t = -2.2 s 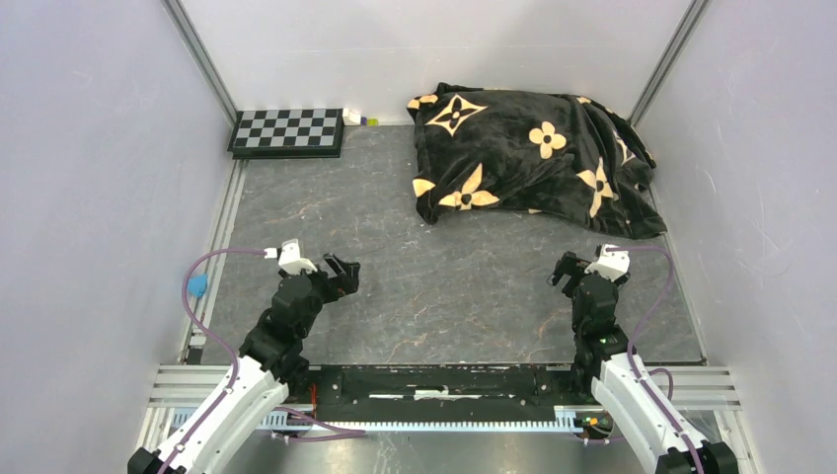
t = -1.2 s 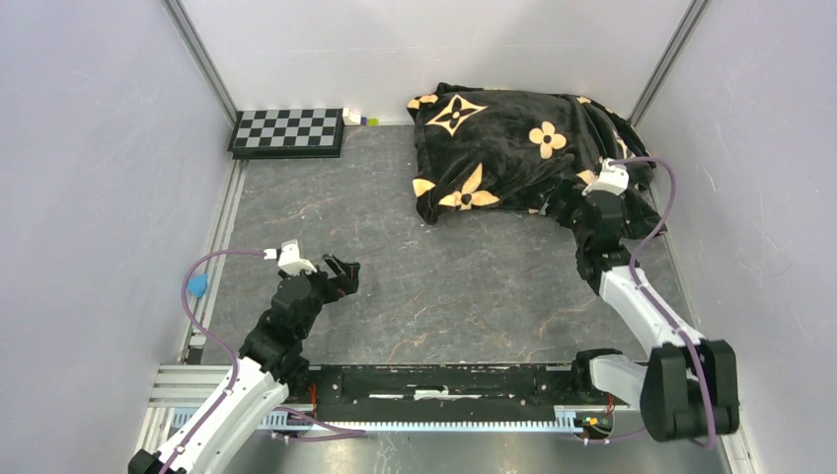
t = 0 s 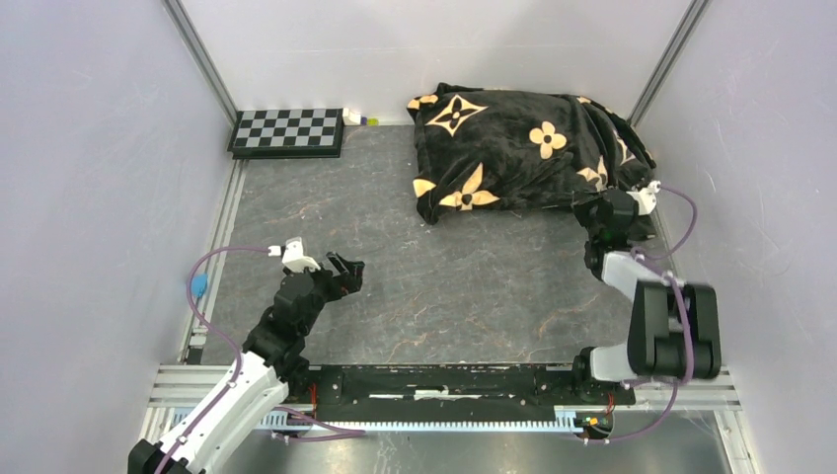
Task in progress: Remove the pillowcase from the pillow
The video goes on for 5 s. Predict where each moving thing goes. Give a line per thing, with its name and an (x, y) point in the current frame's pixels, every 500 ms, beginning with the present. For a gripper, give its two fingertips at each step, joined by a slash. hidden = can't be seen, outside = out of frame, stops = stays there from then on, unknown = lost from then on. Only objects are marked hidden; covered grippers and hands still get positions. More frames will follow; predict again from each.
black pillowcase with tan flowers: (528, 153) (533, 168) (536, 172) (539, 175) (532, 187) (515, 217) (467, 247) (413, 264) (413, 261) stops
robot's left gripper: (333, 271)/(362, 263) (388, 262)/(416, 261) (422, 245)/(453, 251) (446, 230)/(453, 231) (439, 210)/(439, 210) (407, 178)/(407, 178) (321, 144)/(321, 144) (331, 153)/(337, 150) (309, 165)/(345, 150) (338, 251)/(374, 244) (339, 274)/(368, 257)
robot's right gripper: (579, 193)/(579, 193) (596, 199)/(596, 199) (594, 212)/(594, 212) (594, 214)/(594, 214) (599, 202)/(599, 202) (640, 125)/(640, 125) (551, 115)/(578, 126) (526, 205)/(560, 204) (521, 253)/(552, 255) (525, 269)/(546, 269) (529, 274)/(529, 274)

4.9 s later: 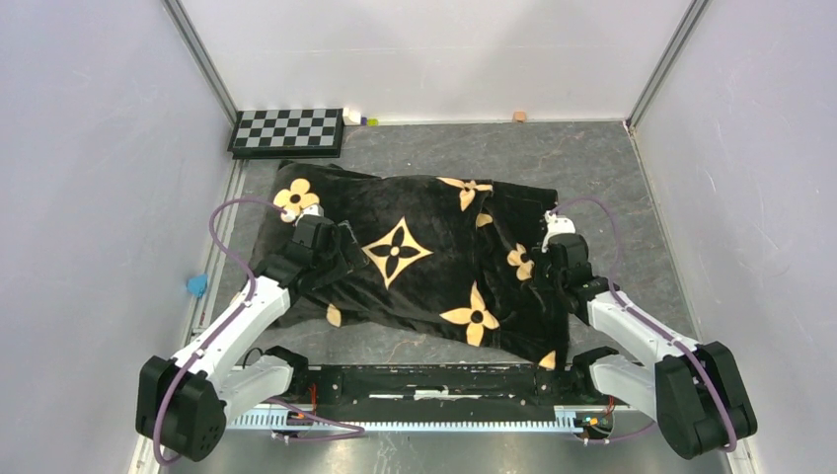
black pillowcase with tan flowers: (413, 257) (412, 254) (411, 245) (409, 245) (398, 249) (390, 257) stops
robot's left gripper: (336, 273)/(367, 258) (345, 256)/(373, 238) (348, 219)/(382, 208) (376, 229)/(414, 229) (389, 229)/(428, 237) (405, 241)/(442, 257) (428, 251)/(461, 272) (394, 271)/(426, 281) (389, 268)/(422, 278) (431, 263)/(460, 280) (425, 276)/(446, 289)
robot's right gripper: (533, 271)/(533, 271) (524, 283)/(529, 282) (515, 285)/(551, 281) (508, 282)/(540, 277) (464, 330)/(491, 313) (456, 331)/(485, 310) (482, 327)/(513, 314) (499, 303)/(521, 302) (518, 282)/(553, 283) (487, 299)/(508, 294) (498, 308)/(504, 308)

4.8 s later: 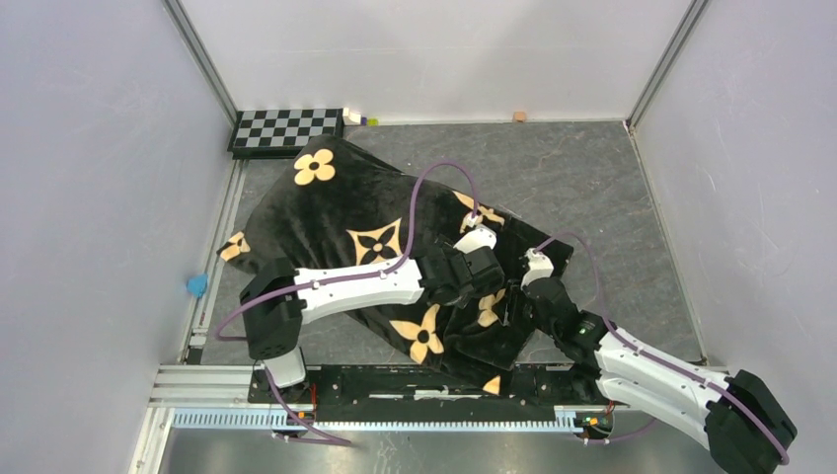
robot's left gripper: (430, 271)/(456, 288) (423, 277)/(423, 277) (410, 254)/(410, 254) (411, 258)/(411, 258) (411, 258)/(411, 258) (416, 258)/(416, 258) (404, 266)/(429, 273) (406, 271)/(436, 285) (405, 269)/(415, 273) (398, 264)/(398, 264) (401, 265)/(401, 265)
robot's right gripper: (493, 307)/(502, 306) (504, 306)/(509, 306) (486, 298)/(504, 294) (448, 284)/(465, 287) (427, 268)/(442, 276) (417, 258)/(431, 268) (429, 258)/(439, 264) (430, 252)/(431, 253) (425, 245)/(426, 246) (445, 270)/(458, 276) (434, 276)/(451, 284)

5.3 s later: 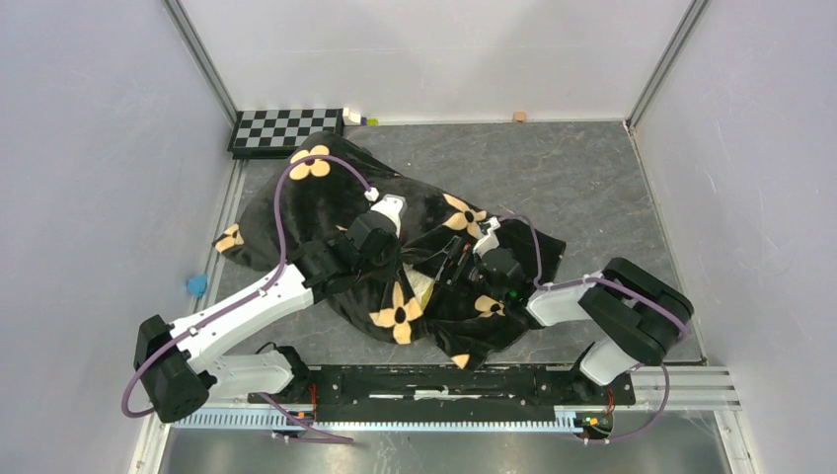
black pillowcase with tan flowers: (390, 251) (391, 248) (405, 243) (415, 241) (412, 241) (407, 241) (407, 238) (409, 239) (425, 239) (433, 236) (430, 234)
cream pillow with yellow edge: (374, 242) (382, 240) (414, 235) (430, 234) (425, 232) (421, 229) (421, 227) (423, 228) (437, 227) stops
robot's left gripper: (399, 263)/(399, 263) (385, 267)/(385, 267) (383, 268)/(383, 268) (383, 267)/(404, 266) (421, 301)/(449, 310) (435, 322)/(463, 332) (448, 318)/(476, 327) (414, 296)/(414, 296) (382, 286)/(382, 286) (365, 264)/(391, 261) (402, 259)/(436, 275)
robot's right gripper: (414, 266)/(432, 277) (434, 265)/(434, 265) (488, 266)/(488, 266) (499, 265)/(499, 265) (483, 250)/(483, 250) (475, 244)/(475, 244) (469, 235)/(469, 235) (477, 240)/(477, 240) (499, 233)/(499, 233) (497, 236)/(497, 236) (489, 236)/(489, 236)

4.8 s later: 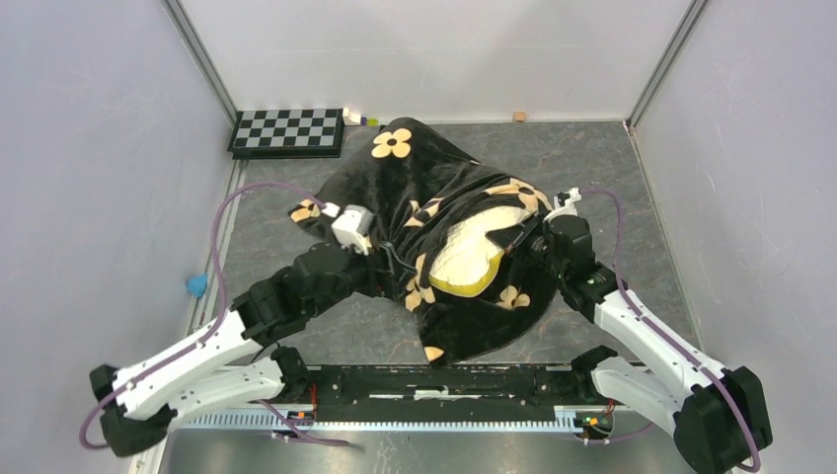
black pillowcase with tan flowers: (430, 234) (430, 234) (430, 234) (430, 234) (424, 239) (419, 242) (412, 242) (410, 243) (406, 242) (400, 240) (397, 239)
cream pillow with yellow edge: (441, 223) (441, 223) (441, 223) (441, 223) (432, 223) (429, 224) (423, 226) (421, 229) (429, 232) (441, 237) (453, 239)
robot's left gripper: (386, 261)/(416, 270) (428, 256)/(461, 282) (446, 265)/(473, 296) (453, 273)/(453, 273) (424, 271)/(424, 271) (398, 264)/(398, 264) (381, 258)/(381, 258) (378, 257)/(378, 257) (380, 264)/(380, 264) (407, 276)/(407, 276) (473, 297)/(473, 297)
robot's right gripper: (490, 235)/(490, 235) (486, 238)/(486, 238) (482, 239)/(482, 239) (481, 235)/(489, 241) (496, 234)/(523, 241) (517, 245)/(551, 239) (494, 266)/(520, 249) (517, 255)/(520, 253) (500, 228)/(500, 228) (483, 201)/(509, 198) (506, 174)/(542, 176)

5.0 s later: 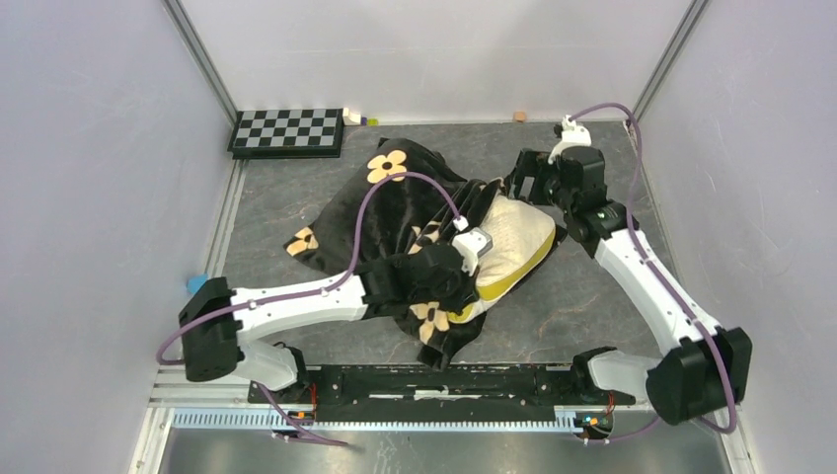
black pillowcase with tan flowers: (398, 240) (402, 238) (403, 238) (408, 233) (421, 233) (460, 245) (460, 245) (461, 245) (462, 245) (450, 240) (435, 238)
cream pillow with yellow edge: (454, 238) (458, 238) (461, 241) (473, 236) (503, 232) (531, 240) (531, 240) (531, 240) (531, 240) (529, 237) (526, 232)
robot's left gripper: (477, 295)/(477, 295) (475, 265)/(503, 287) (454, 256)/(479, 272) (414, 250)/(416, 250) (382, 240)/(401, 238) (339, 253)/(365, 234) (339, 289)/(362, 264) (360, 300)/(378, 272) (380, 268)/(380, 268) (319, 236)/(319, 236) (257, 213)/(257, 213)
robot's right gripper: (507, 179)/(543, 182) (523, 238)/(557, 245) (506, 276)/(524, 281) (538, 248)/(538, 248) (582, 241)/(582, 241) (596, 241)/(596, 241) (596, 240)/(596, 240) (596, 241)/(596, 241) (593, 240)/(593, 240) (594, 243)/(594, 243) (623, 226)/(623, 226)

